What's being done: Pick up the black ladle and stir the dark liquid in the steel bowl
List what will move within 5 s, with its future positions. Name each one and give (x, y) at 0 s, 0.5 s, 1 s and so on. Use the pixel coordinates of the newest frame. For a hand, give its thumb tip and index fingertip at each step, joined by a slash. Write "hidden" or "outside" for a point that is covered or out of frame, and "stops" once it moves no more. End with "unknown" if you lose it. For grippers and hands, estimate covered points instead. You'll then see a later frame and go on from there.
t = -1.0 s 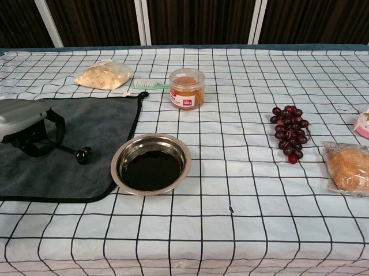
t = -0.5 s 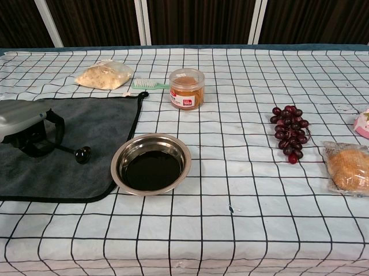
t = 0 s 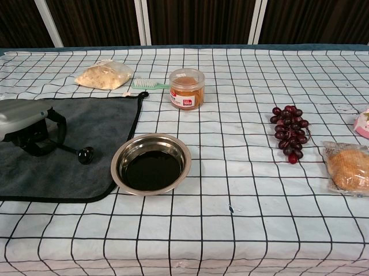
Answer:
black ladle: (70, 150) (79, 129) (112, 100) (145, 114) (155, 124) (153, 137) (160, 146) (172, 151) (162, 156) (137, 150) (153, 141)
five-fingered robot hand: (53, 147)/(60, 142) (61, 124)/(68, 121) (94, 87)/(103, 85) (133, 90)/(141, 87) (150, 105)/(159, 102) (150, 119)/(159, 116) (157, 131)/(167, 128) (171, 136)/(180, 133) (160, 139)/(169, 136) (134, 131)/(143, 128) (150, 124)/(159, 121)

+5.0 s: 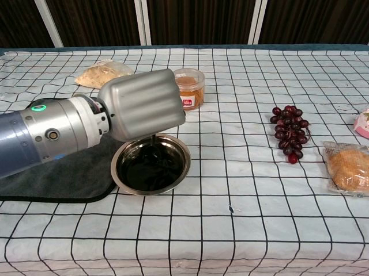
black ladle: (153, 141) (174, 148) (149, 153) (143, 147) (159, 145) (162, 152) (146, 150) (153, 142) (161, 148) (157, 152) (157, 152)
five-fingered robot hand: (150, 124)/(159, 121) (172, 131)/(181, 128) (146, 132)/(155, 129) (139, 127)/(149, 124) (156, 128)/(166, 125) (160, 134)/(169, 132) (143, 130)/(152, 128) (148, 123)/(157, 120) (156, 121)/(177, 113) (128, 92)/(170, 62) (88, 62)/(134, 5)

